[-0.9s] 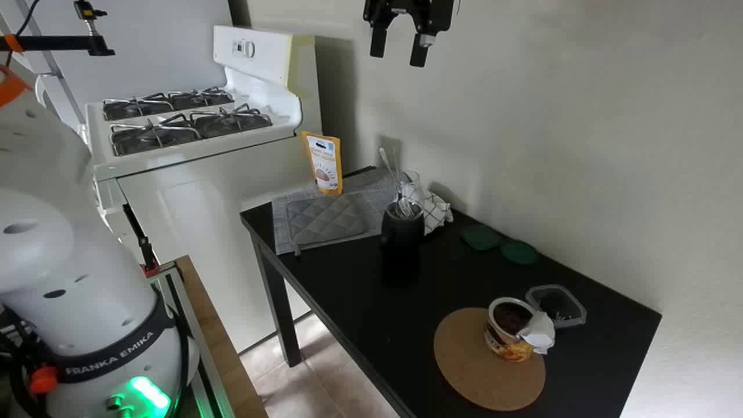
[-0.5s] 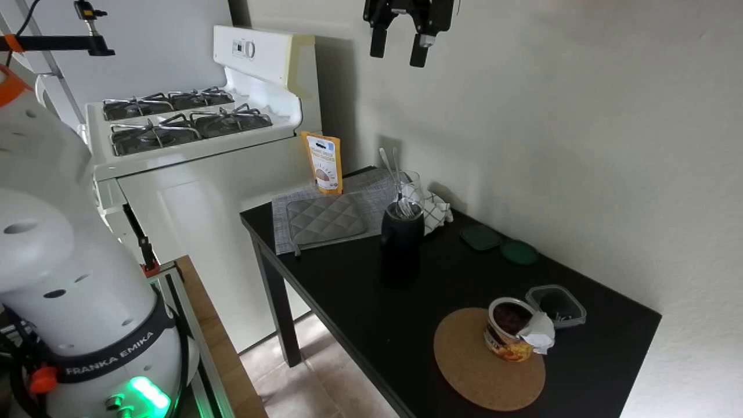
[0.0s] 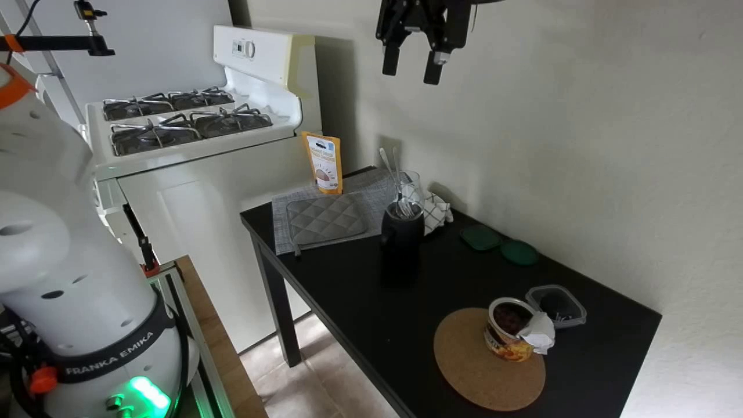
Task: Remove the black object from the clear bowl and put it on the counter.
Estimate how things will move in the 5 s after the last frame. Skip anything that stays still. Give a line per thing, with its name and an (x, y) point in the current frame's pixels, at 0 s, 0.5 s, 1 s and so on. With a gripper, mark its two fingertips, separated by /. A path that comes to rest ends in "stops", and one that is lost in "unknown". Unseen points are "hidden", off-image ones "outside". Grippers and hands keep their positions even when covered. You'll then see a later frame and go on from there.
gripper: (431, 83)/(391, 76) (474, 169)/(440, 150) (477, 202)/(447, 176) (517, 203)/(479, 180) (543, 247)/(507, 219) (545, 253)/(510, 224) (550, 252)/(519, 224) (531, 273)/(507, 244) (530, 273)/(509, 243) (530, 272)/(509, 243) (538, 280)/(515, 249)

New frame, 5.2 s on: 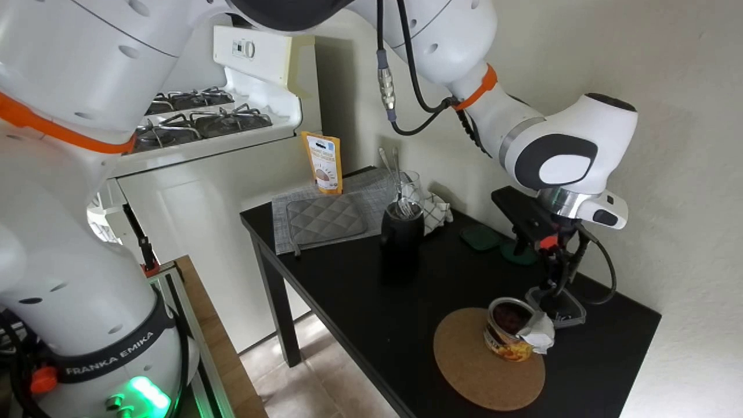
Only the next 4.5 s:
small round black object: (555, 305) (555, 305) (555, 305) (556, 307) (556, 309) (558, 310) (561, 307) (549, 277) (509, 229) (493, 222)
gripper: (544, 288)/(518, 257) (557, 281)/(531, 249) (562, 299)/(541, 263) (560, 314)/(545, 278) (566, 324)/(557, 296) (561, 310)/(559, 304) (563, 302)/(562, 301) (563, 272)/(563, 271) (501, 217)/(500, 216) (495, 215)/(494, 214)

